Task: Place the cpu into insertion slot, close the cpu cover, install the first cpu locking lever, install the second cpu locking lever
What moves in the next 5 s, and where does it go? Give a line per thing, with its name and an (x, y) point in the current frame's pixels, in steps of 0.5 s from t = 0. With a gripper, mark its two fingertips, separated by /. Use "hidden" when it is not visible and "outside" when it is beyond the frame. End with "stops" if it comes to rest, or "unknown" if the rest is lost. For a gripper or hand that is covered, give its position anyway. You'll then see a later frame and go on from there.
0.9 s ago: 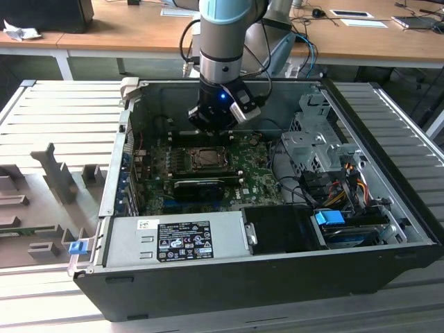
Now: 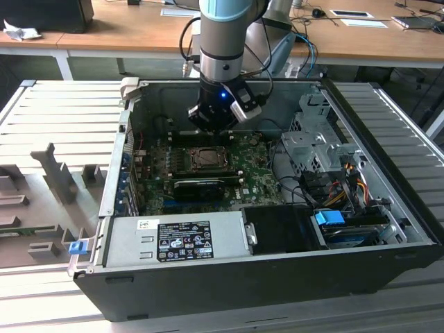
gripper: (218, 147)/(217, 147) (218, 148)/(218, 148) (218, 148)/(218, 148) (218, 150)/(218, 150) (219, 151)/(218, 151) (219, 147)/(218, 147) (219, 151)/(219, 151) (221, 157)/(220, 157) (222, 162)/(222, 162) (223, 168)/(222, 168) (217, 168)/(216, 168)

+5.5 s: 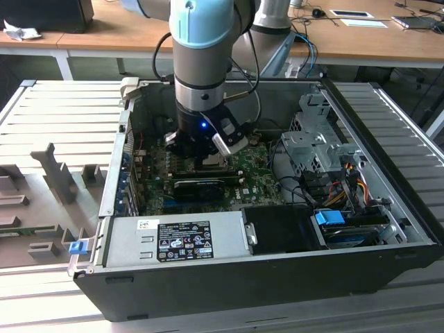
gripper: (203, 174)/(202, 174) (201, 176)/(201, 177) (198, 176)/(198, 176) (197, 176)/(197, 176) (196, 177)/(196, 177) (196, 179)/(195, 179) (196, 179)/(195, 179) (195, 178)/(194, 178) (194, 177)/(193, 177) (193, 178)/(193, 178) (193, 170)/(192, 170)

